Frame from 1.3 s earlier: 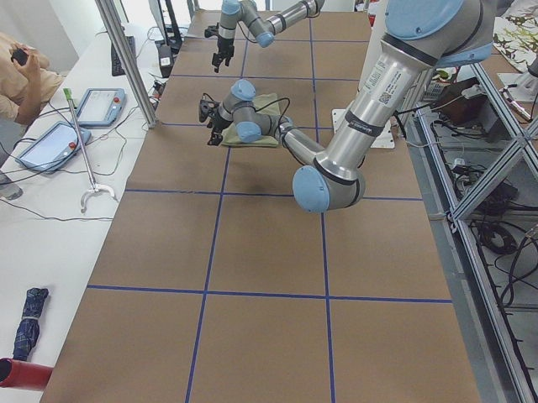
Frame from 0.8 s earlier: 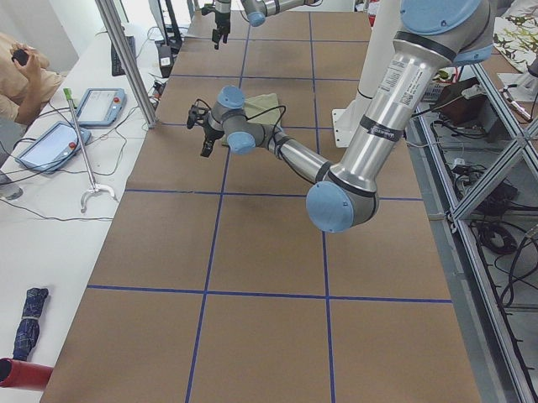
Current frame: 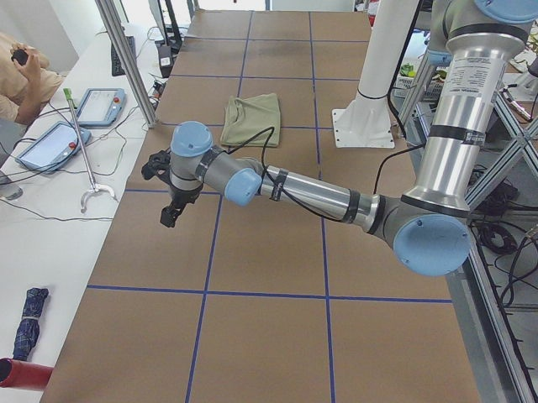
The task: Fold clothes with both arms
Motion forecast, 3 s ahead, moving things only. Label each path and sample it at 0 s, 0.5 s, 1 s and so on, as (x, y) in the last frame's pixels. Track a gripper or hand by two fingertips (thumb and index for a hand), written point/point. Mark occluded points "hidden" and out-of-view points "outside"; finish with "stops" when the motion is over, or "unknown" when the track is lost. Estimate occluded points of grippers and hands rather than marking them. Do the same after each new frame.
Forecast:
black computer mouse: (20, 57) (20, 56) (19, 55) (33, 60) (62, 72) (83, 81) (84, 81)
human hand: (15, 61)/(19, 48) (15, 61)/(18, 47) (14, 60)/(18, 47) (29, 65)/(33, 54) (58, 77)/(64, 70) (80, 86)/(88, 81) (80, 86)/(88, 81)
robot's left gripper: (172, 223)/(191, 202) (186, 247)/(204, 223) (188, 248)/(206, 224) (185, 242)/(203, 218) (184, 238)/(203, 215) (184, 237)/(203, 214) (187, 249)/(205, 225)

